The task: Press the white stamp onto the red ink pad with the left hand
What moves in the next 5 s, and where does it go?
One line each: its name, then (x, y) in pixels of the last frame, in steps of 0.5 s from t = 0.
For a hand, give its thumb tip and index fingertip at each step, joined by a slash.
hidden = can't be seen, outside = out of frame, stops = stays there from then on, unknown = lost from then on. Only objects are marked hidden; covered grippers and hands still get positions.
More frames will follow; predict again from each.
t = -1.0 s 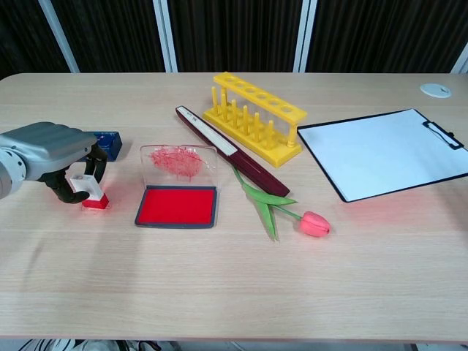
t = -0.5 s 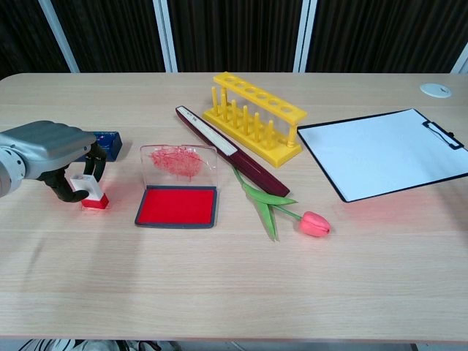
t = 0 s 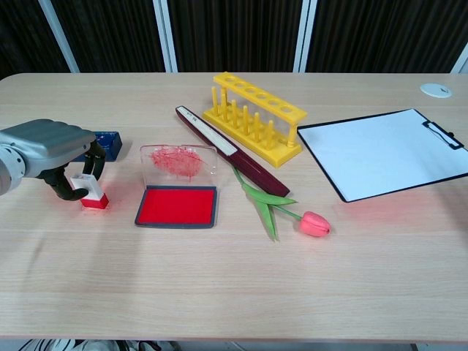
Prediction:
white stamp with red base: (90, 192) (90, 192) (91, 189) (94, 183) (123, 179) (153, 184) (160, 187) (162, 192) (161, 187) (160, 189) (149, 178)
grey robot hand with black fingers: (86, 192)/(95, 179) (85, 194)/(95, 180) (87, 192)/(97, 178) (92, 187)/(100, 172) (121, 183)/(128, 167) (152, 188)/(159, 172) (160, 190)/(167, 175) (162, 196)/(170, 180) (161, 191)/(169, 175) (160, 193)/(168, 177) (149, 181)/(156, 165)

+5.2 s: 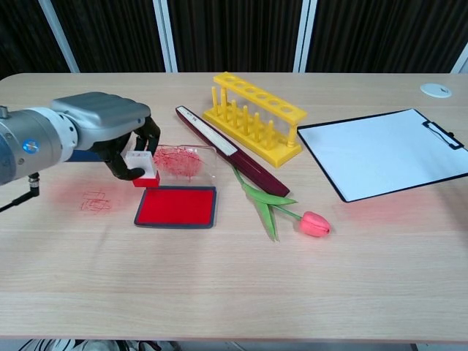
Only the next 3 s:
white stamp with red base: (143, 169) (88, 182) (85, 192) (87, 195) (86, 196) (83, 195) (80, 195)
grey robot hand with black fingers: (142, 172)/(149, 156) (86, 184)/(94, 170) (83, 195)/(91, 180) (85, 197)/(93, 182) (83, 198)/(92, 183) (79, 197)/(90, 183) (72, 201)/(92, 176)

